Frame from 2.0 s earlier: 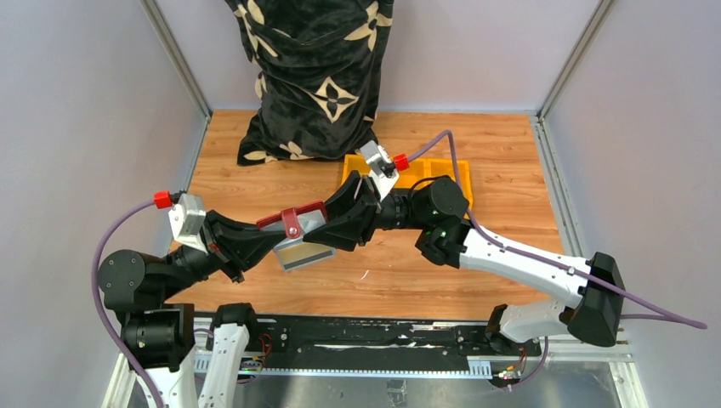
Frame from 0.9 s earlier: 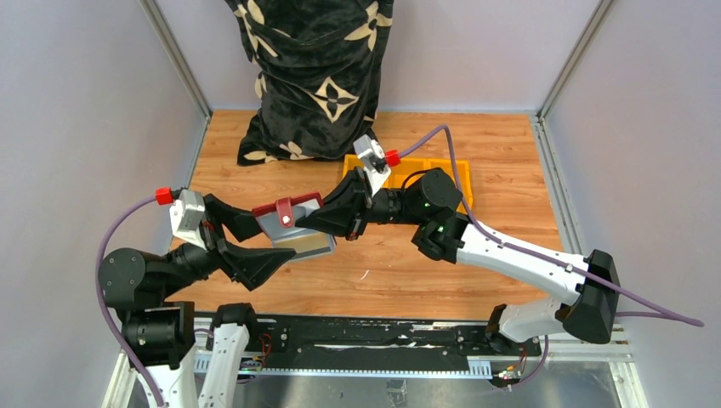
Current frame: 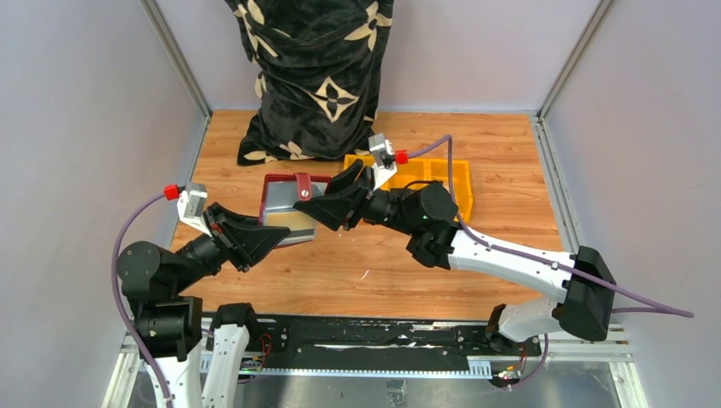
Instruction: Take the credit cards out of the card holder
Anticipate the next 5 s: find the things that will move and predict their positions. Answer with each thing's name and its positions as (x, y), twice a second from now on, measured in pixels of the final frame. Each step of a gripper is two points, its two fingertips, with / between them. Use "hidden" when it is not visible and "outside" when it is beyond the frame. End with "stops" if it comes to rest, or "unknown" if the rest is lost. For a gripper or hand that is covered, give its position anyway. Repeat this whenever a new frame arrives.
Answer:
red card holder: (293, 208) (289, 222) (288, 228) (286, 235) (289, 229) (290, 220) (291, 216) (291, 213) (291, 210) (292, 207) (294, 213)
gold card with black stripe: (290, 225) (290, 232) (289, 238) (286, 247) (285, 238) (284, 229) (283, 225) stops
robot's left gripper: (285, 221)/(288, 225) (281, 230)/(285, 235) (281, 237)/(285, 242) (282, 237)/(296, 260) (284, 235)/(297, 257) (276, 221)/(294, 243) (279, 213)/(292, 231) (283, 215)/(289, 226) (286, 218)/(288, 223) (284, 212)/(287, 216) (281, 212)/(285, 214)
robot's right gripper: (294, 203)/(296, 192) (297, 218)/(299, 206) (295, 224)/(295, 222) (301, 227)/(301, 226) (303, 217)/(303, 217) (307, 213)/(307, 212) (312, 205)/(312, 204) (311, 207)/(311, 207) (310, 206)/(310, 205) (332, 177)/(340, 168) (311, 202)/(316, 188)

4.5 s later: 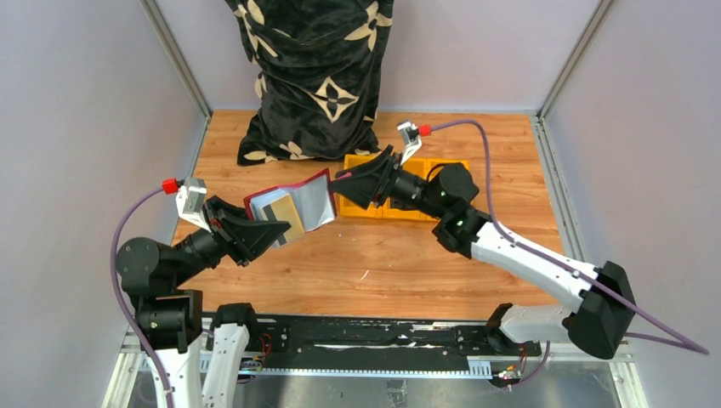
red card holder: (292, 206) (294, 212) (297, 218) (299, 220) (298, 222) stops
gold card with black stripe: (284, 219) (286, 220) (288, 223) (290, 227) (289, 228) (291, 230) stops
robot's left gripper: (285, 215)/(288, 219) (280, 211)/(285, 213) (289, 221)/(292, 224) (292, 225)/(295, 228) (292, 227)/(298, 237) (295, 231)/(298, 238) (294, 230)/(296, 235) (293, 229)/(295, 234) (292, 228)/(295, 234) stops
robot's right gripper: (329, 183)/(334, 174) (319, 194)/(324, 180) (296, 227)/(300, 219) (300, 231)/(301, 227) (299, 228)/(299, 228) (304, 230)/(304, 230) stops

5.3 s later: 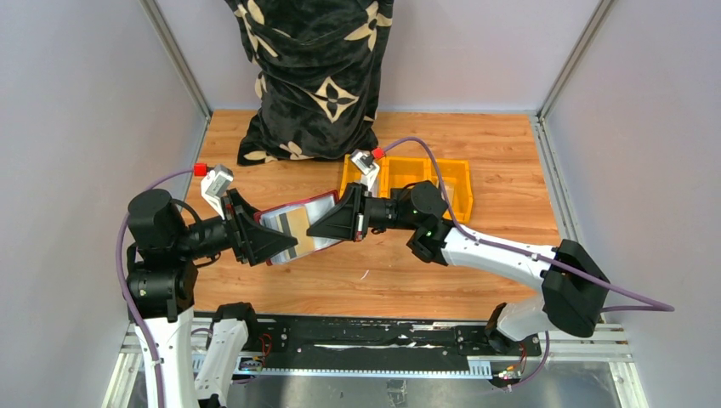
robot's left gripper: (291, 226)/(297, 238) (291, 226)/(297, 236) (292, 226)/(294, 230) (291, 221)/(293, 224) (291, 220)/(293, 223) (291, 222)/(293, 225) (289, 218)/(291, 221) (290, 222)/(292, 225) stops
robot's right gripper: (307, 229)/(307, 229) (314, 229)/(314, 229) (315, 226)/(315, 226) (315, 224)/(314, 223) (316, 220)/(316, 220) (322, 214)/(322, 214) (325, 216)/(325, 216) (327, 215)/(327, 215) (316, 227)/(314, 223) stops

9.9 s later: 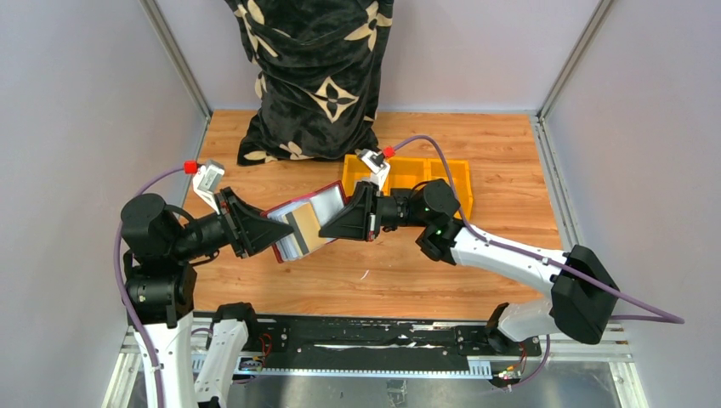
robot's left gripper: (290, 221)/(293, 226) (292, 228)/(295, 233) stops
robot's right gripper: (319, 231)/(319, 231) (318, 224)/(318, 224) (321, 225)/(321, 225) (326, 224)/(325, 222) (315, 223)/(313, 220) (310, 228)/(309, 226) (304, 228)/(304, 228) (303, 220)/(303, 220) (309, 219)/(309, 219) (313, 227)/(313, 226) (322, 223)/(322, 223)

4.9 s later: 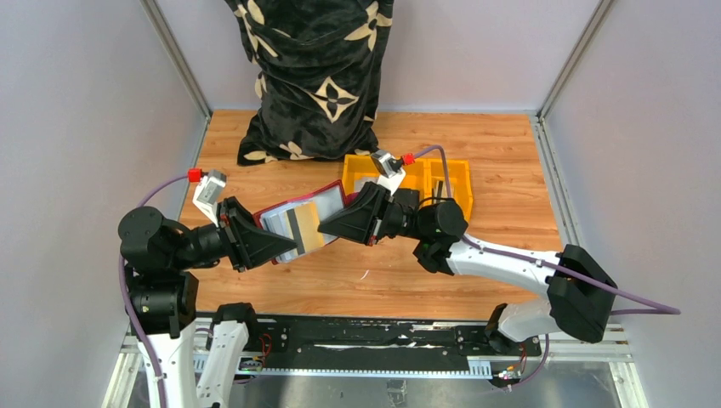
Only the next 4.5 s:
gold card with black stripe: (305, 228) (307, 223) (308, 223) (349, 196) (404, 185) (444, 191) (443, 193) (442, 194) hidden hidden
robot's right gripper: (318, 225)/(318, 225) (322, 225)/(320, 223) (313, 229)/(313, 228) (351, 201)/(351, 201) (435, 170)/(435, 170) (450, 181)/(450, 181) (442, 186)/(450, 189) (421, 150)/(444, 153) (359, 204)/(367, 187) (337, 234)/(341, 212)

